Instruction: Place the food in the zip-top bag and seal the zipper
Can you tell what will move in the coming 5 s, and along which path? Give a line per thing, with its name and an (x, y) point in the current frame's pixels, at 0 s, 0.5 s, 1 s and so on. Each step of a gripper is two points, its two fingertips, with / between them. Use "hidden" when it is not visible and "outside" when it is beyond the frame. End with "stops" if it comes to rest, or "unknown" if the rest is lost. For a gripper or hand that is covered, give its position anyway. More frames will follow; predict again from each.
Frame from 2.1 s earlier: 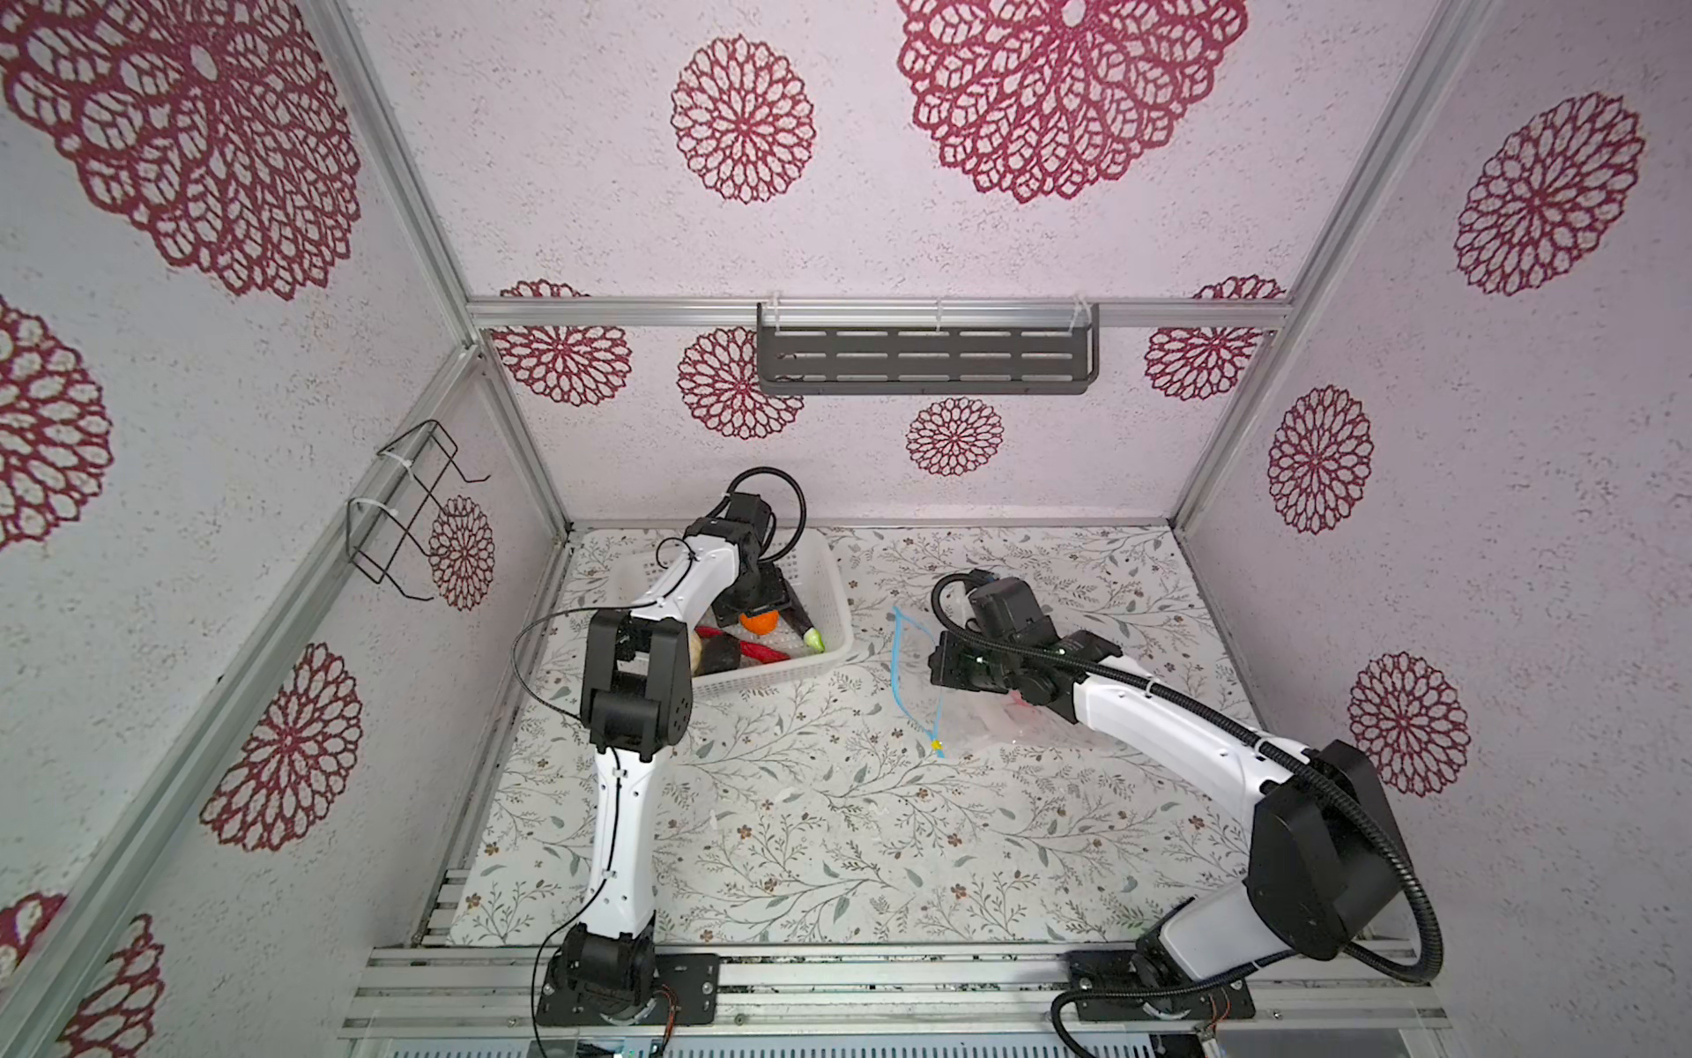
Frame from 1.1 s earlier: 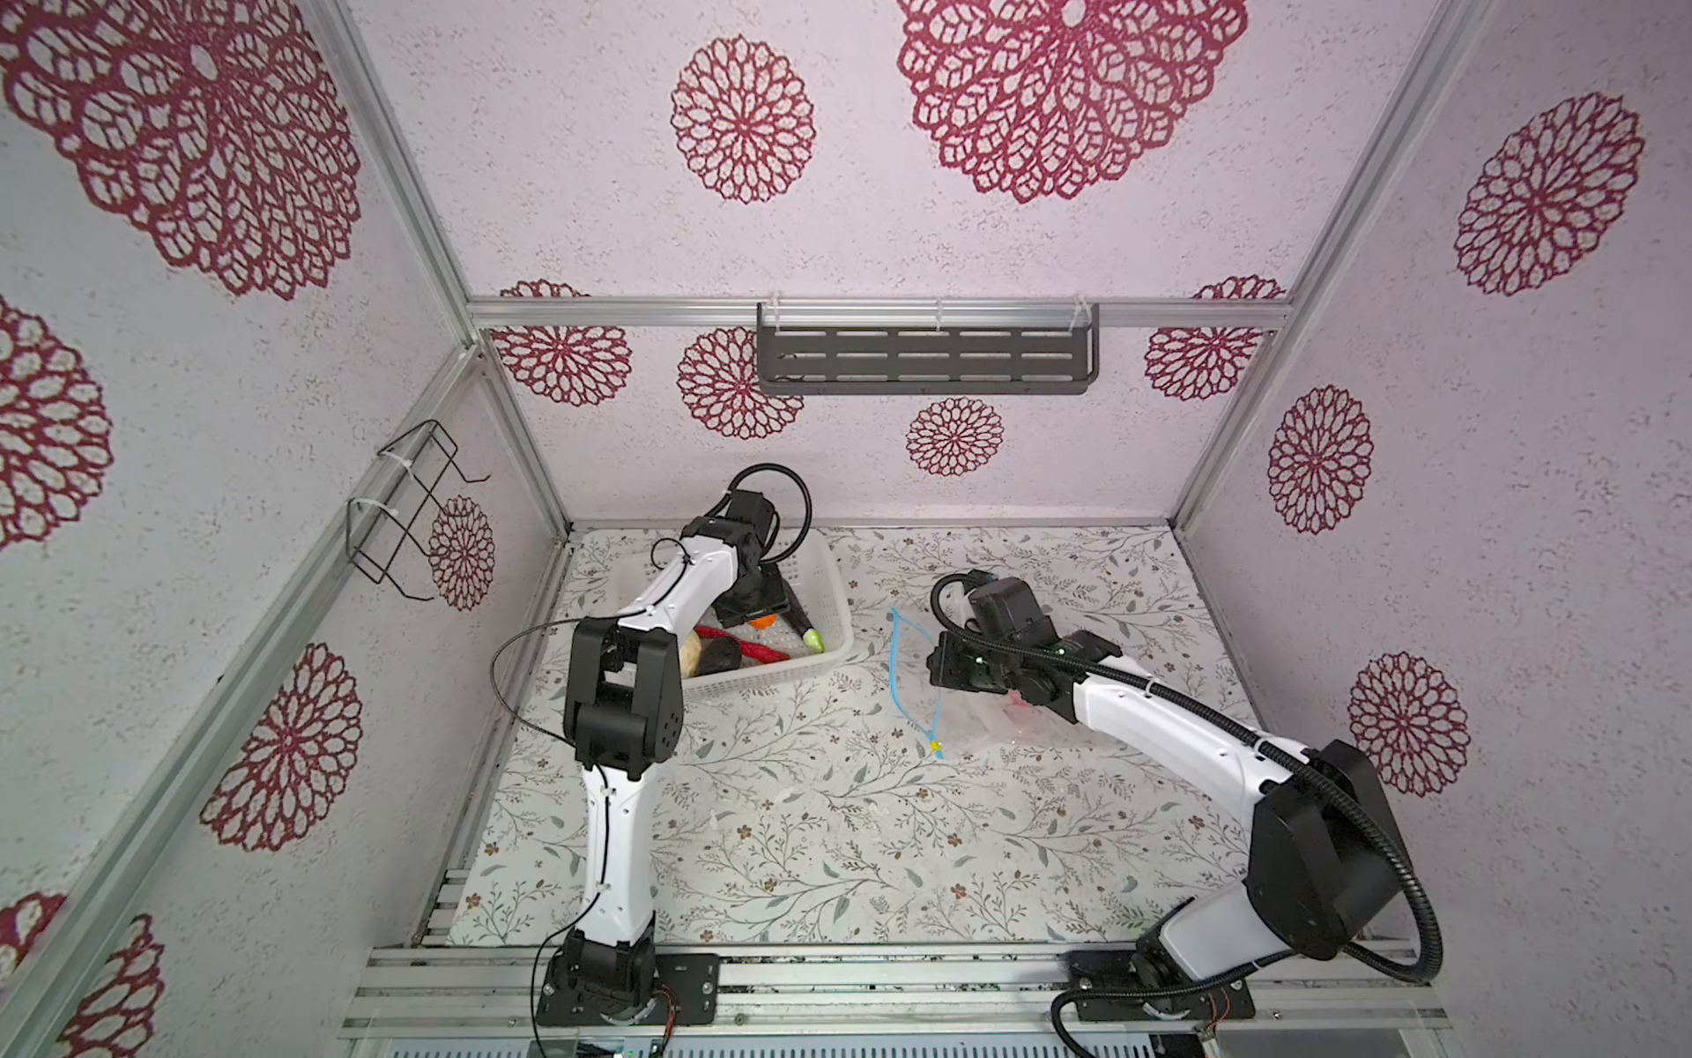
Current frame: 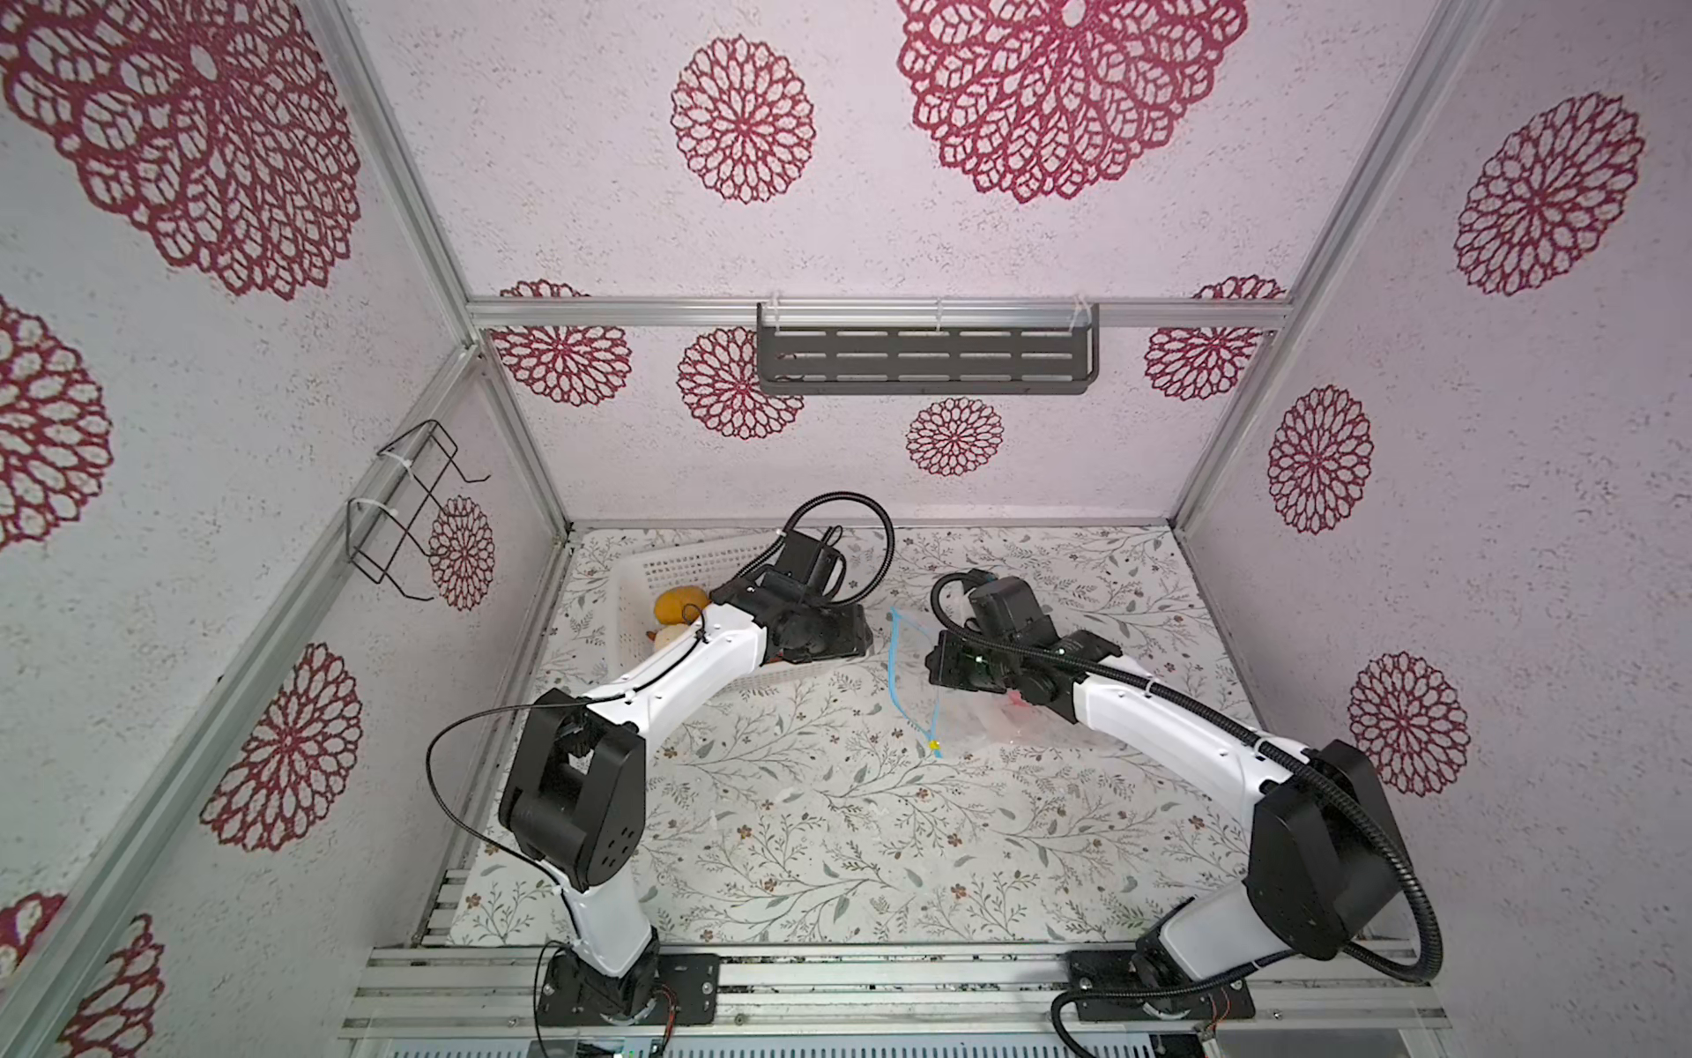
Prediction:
orange fruit: hidden (883, 643) (892, 653) (895, 663) (898, 668) (902, 671) (922, 676) (951, 683) (980, 690) stops
robot's left gripper: (836, 644)/(869, 639) (874, 650)/(905, 648) (879, 663)/(909, 662) (881, 671)/(910, 669) (884, 674)/(914, 673) (883, 678)/(917, 677) (880, 678)/(919, 677) (880, 678)/(919, 677) (849, 641)/(895, 637) (728, 633)/(778, 624) (647, 642)/(697, 625)

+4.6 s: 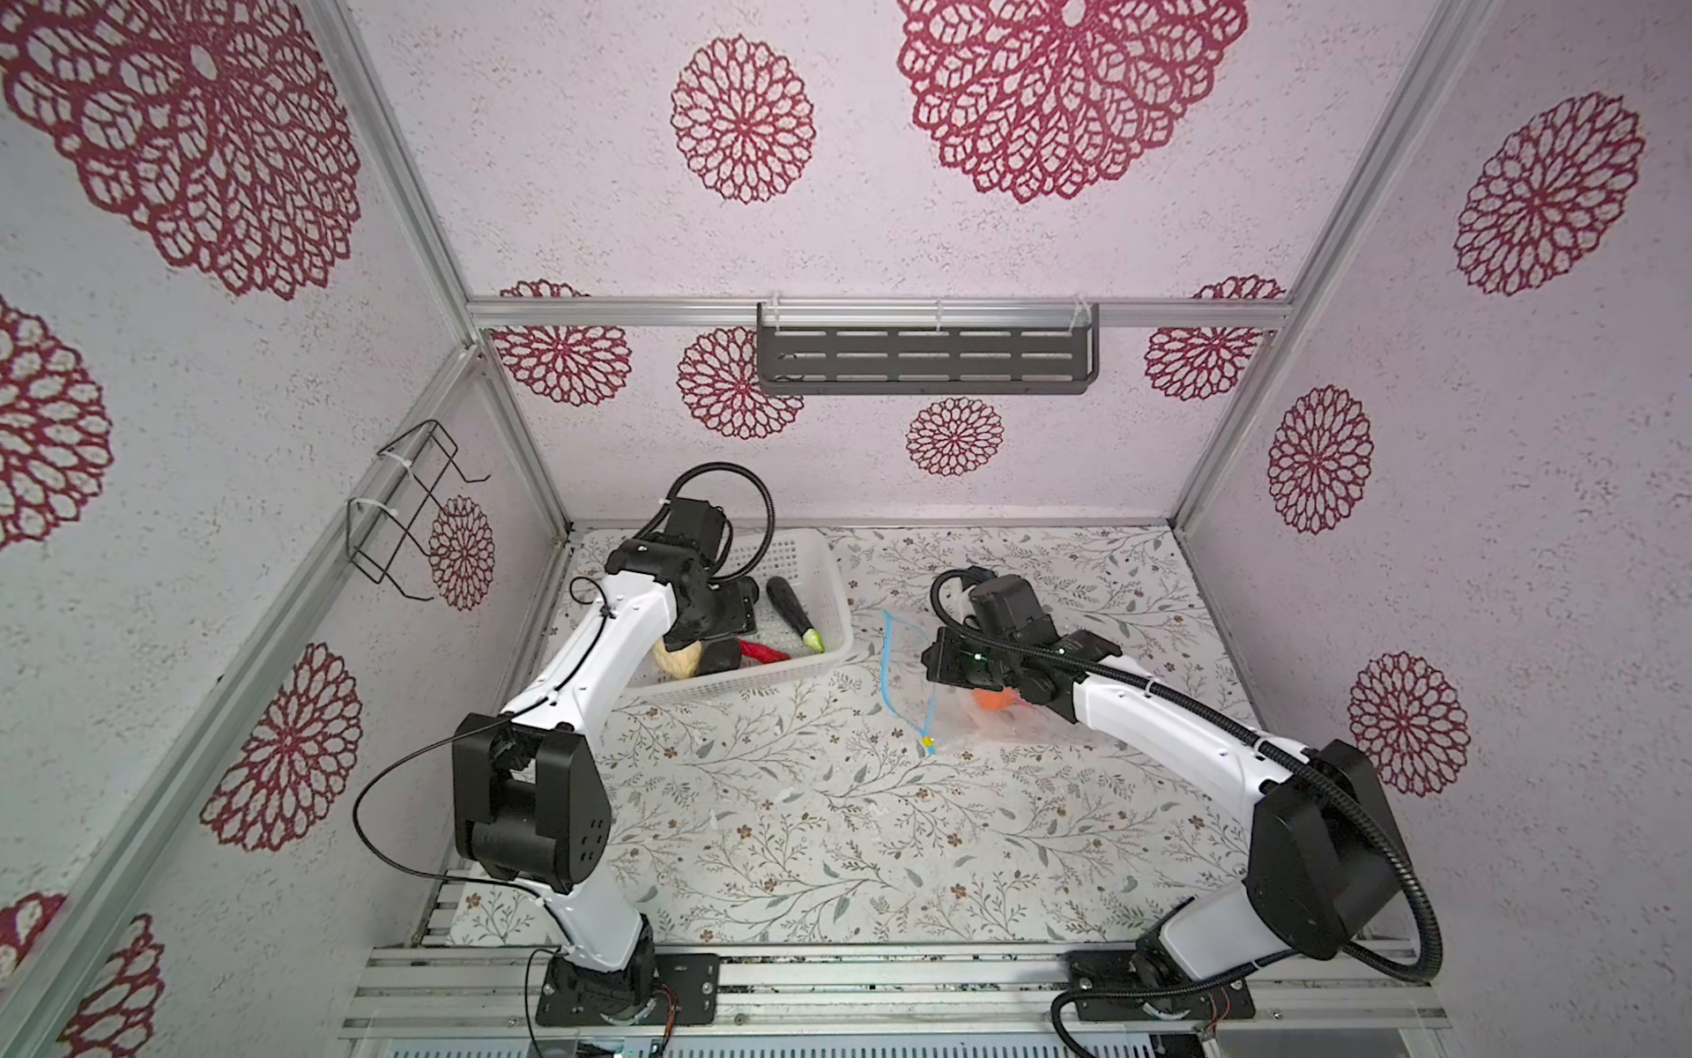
pale yellow pear: (677, 651) (677, 651) (677, 651) (678, 651) (683, 651) (685, 651) (685, 651) (685, 646) (690, 638) (714, 629) (761, 639)
robot's left gripper: (697, 636)/(747, 625) (644, 642)/(693, 624) (652, 651)/(698, 633) (657, 654)/(701, 636) (661, 652)/(704, 632) (663, 651)/(708, 630) (667, 651)/(704, 633) (666, 645)/(701, 627) (668, 634)/(703, 616) (696, 624)/(732, 607) (745, 624)/(781, 609)

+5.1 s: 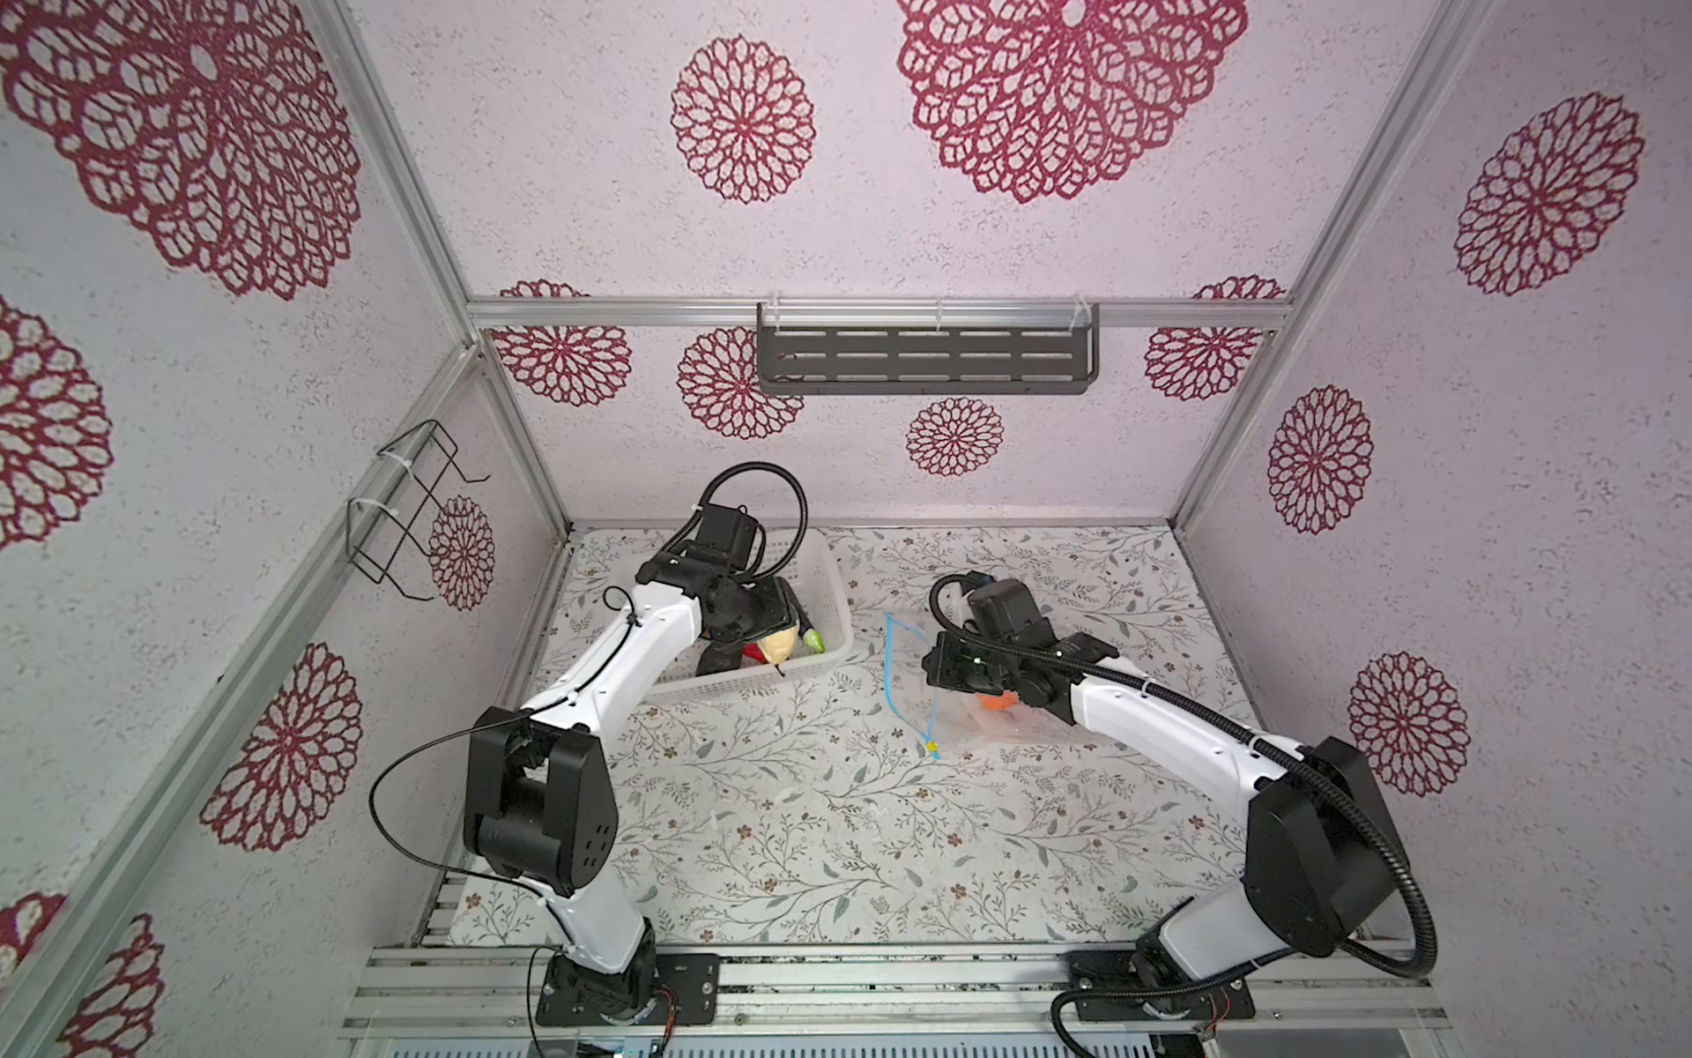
pale yellow pear: (775, 643) (838, 648) (853, 644) (869, 640) (874, 640) (875, 642) (881, 646) (888, 651) (894, 656) (896, 660) (922, 671)
robot's left gripper: (759, 633)/(795, 617) (821, 638)/(854, 621) (845, 640)/(874, 619) (853, 632)/(881, 610) (860, 637)/(887, 616) (861, 639)/(888, 618) (867, 642)/(895, 621) (871, 647)/(899, 626) stops

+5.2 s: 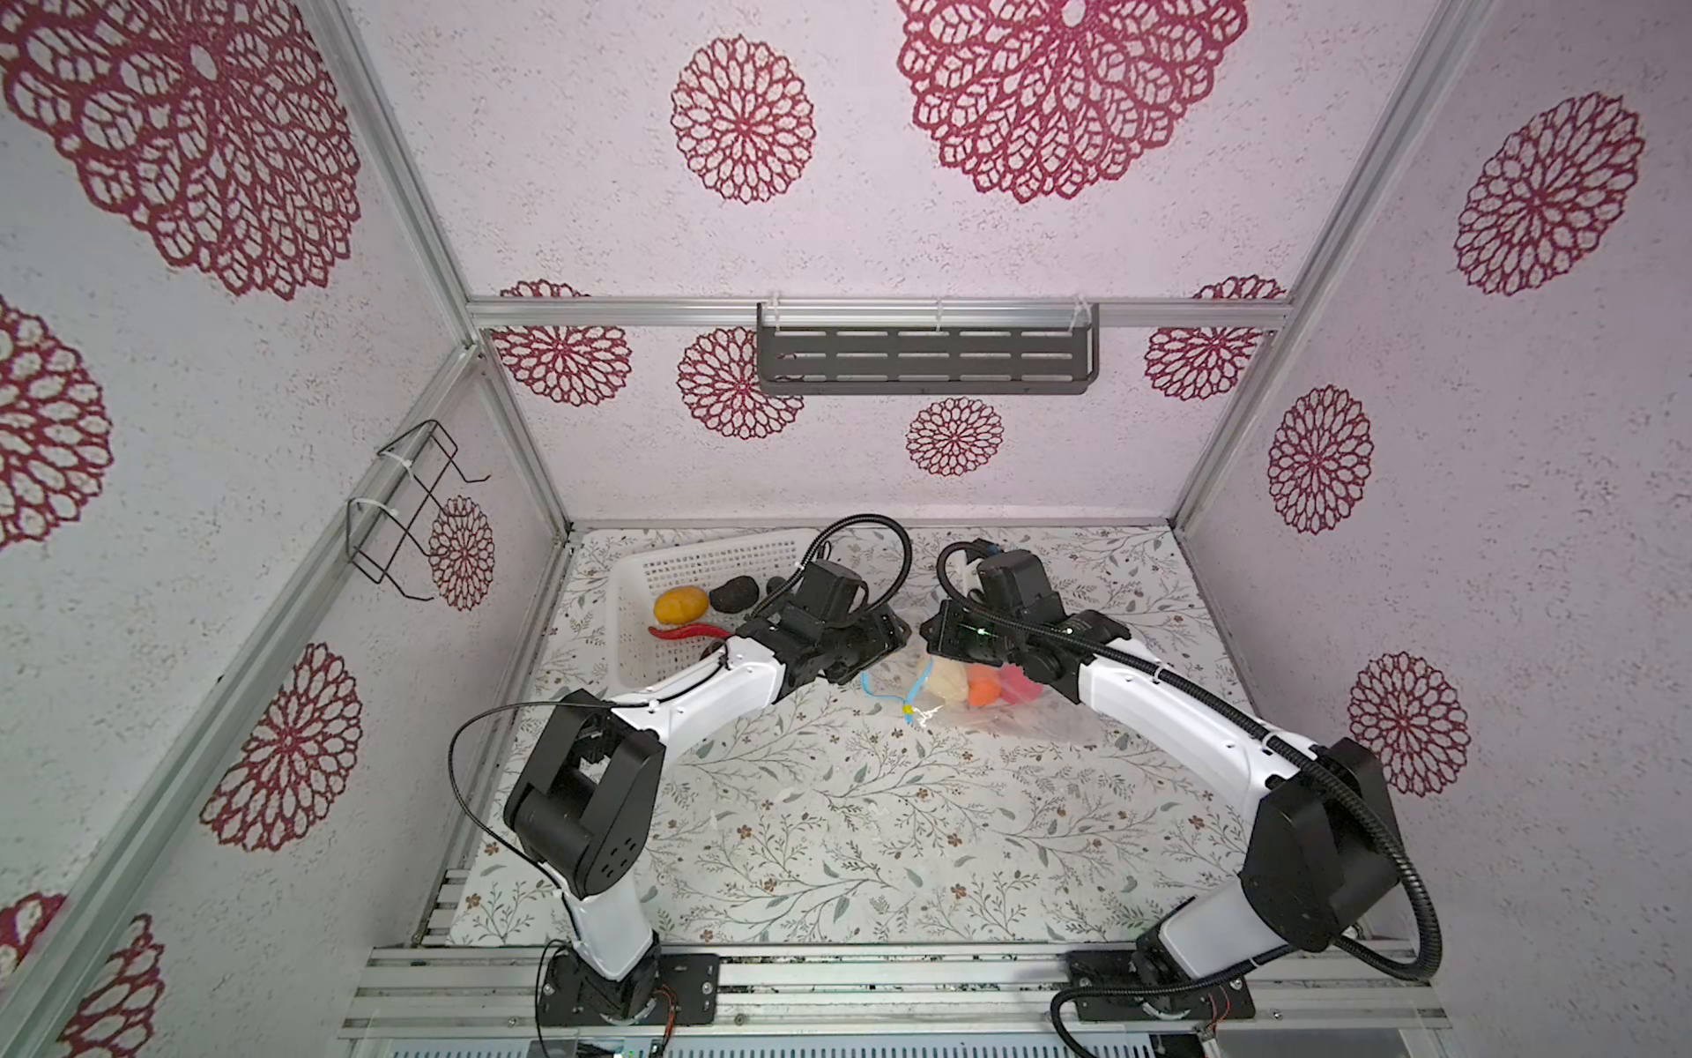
robot's left gripper: (873, 655)/(910, 632) (873, 654)/(910, 631) (851, 632)/(893, 614) (751, 636)/(797, 620) (686, 655)/(736, 644) (685, 652)/(734, 642) (695, 663)/(743, 652) (698, 666)/(740, 657) (700, 664)/(737, 655) (700, 657)/(736, 648) (701, 648)/(737, 639)

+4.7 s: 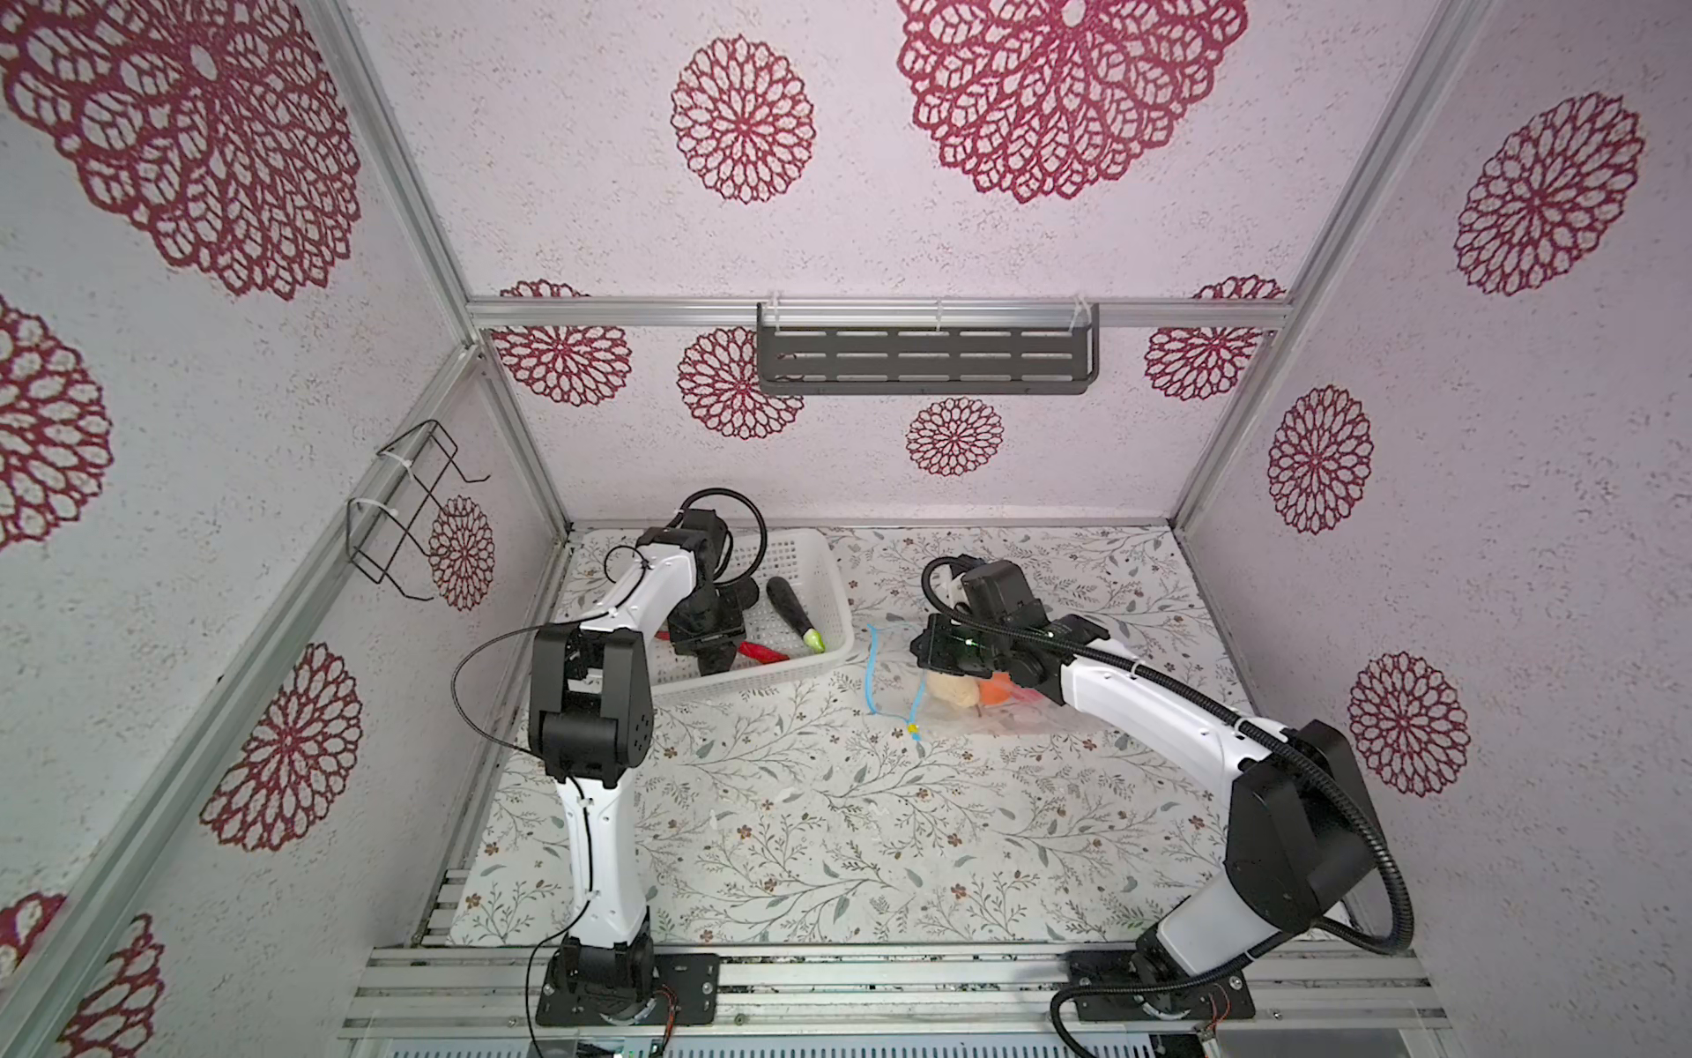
dark avocado-like food: (714, 651) (722, 643) (760, 635) (827, 643) (864, 648) (881, 649) (886, 659) stops
robot's left gripper: (700, 653)/(736, 644) (706, 638)/(742, 627) (746, 621)/(783, 612) (812, 630)/(848, 623) (858, 646)/(892, 637) (869, 643)/(901, 632) (874, 654)/(906, 644) stops

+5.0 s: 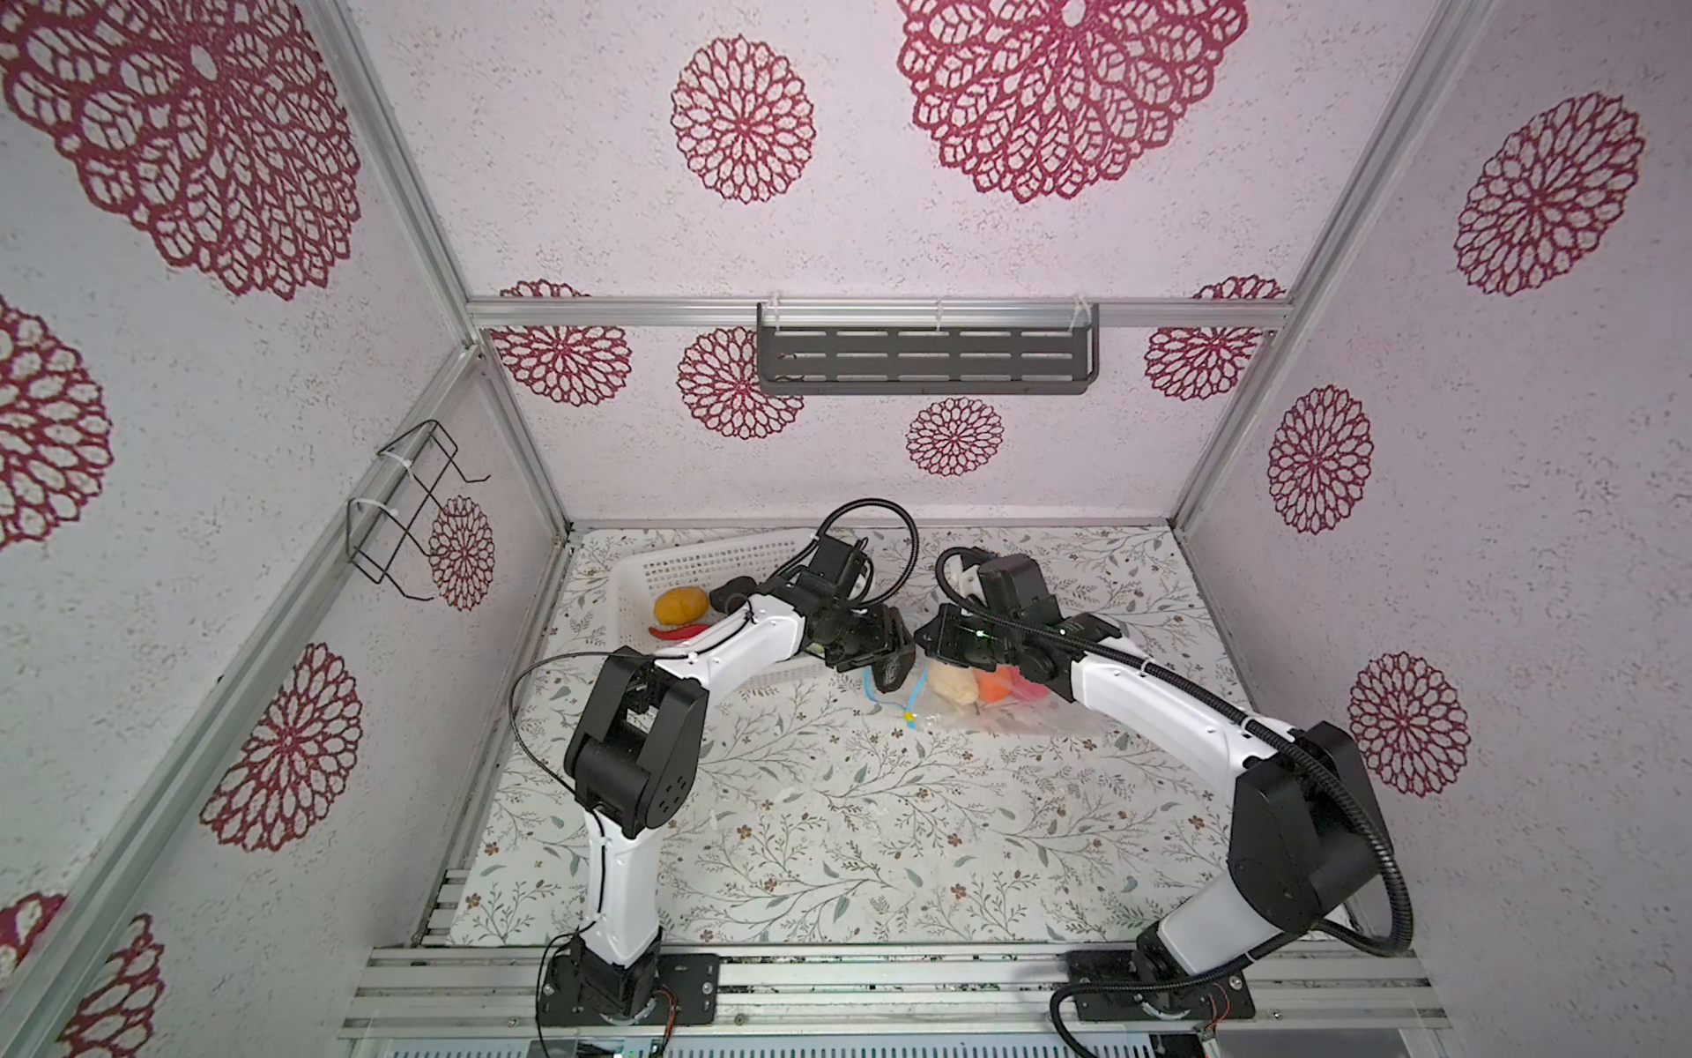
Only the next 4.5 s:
clear zip-top bag with blue zipper: (986, 674) (986, 674) (990, 673) (1000, 672) (1005, 672) (1005, 672) (1006, 672) (1010, 669) (1016, 662) (1016, 652)
orange fruit: (991, 685) (993, 683) (998, 681) (1008, 679) (1014, 677) (1016, 677) (1019, 677) (1022, 676) (1022, 670) (1019, 662)
pale yellow pear: (952, 682) (955, 682) (962, 681) (973, 679) (979, 677) (982, 677) (985, 676) (989, 671) (990, 659) (990, 647)
dark avocado-like food: (894, 667) (900, 670) (910, 671) (924, 668) (932, 667) (934, 667) (937, 665) (944, 659) (959, 650) (970, 643)
robot's left gripper: (881, 659)/(915, 648) (880, 660)/(917, 648) (871, 663)/(905, 652) (873, 677)/(900, 668) (881, 679)/(900, 673) (888, 684)/(896, 681) (894, 682)/(895, 682) (900, 670)/(901, 669) (923, 633)/(924, 633) (936, 619)/(937, 619)
robot's right gripper: (917, 636)/(917, 637) (917, 636)/(918, 637) (934, 630)/(934, 630) (954, 619)/(955, 619) (957, 616)/(958, 616) (957, 616)/(958, 616) (956, 617)/(957, 617) (961, 615)/(962, 616) (971, 606)/(972, 607) (990, 593)/(991, 593)

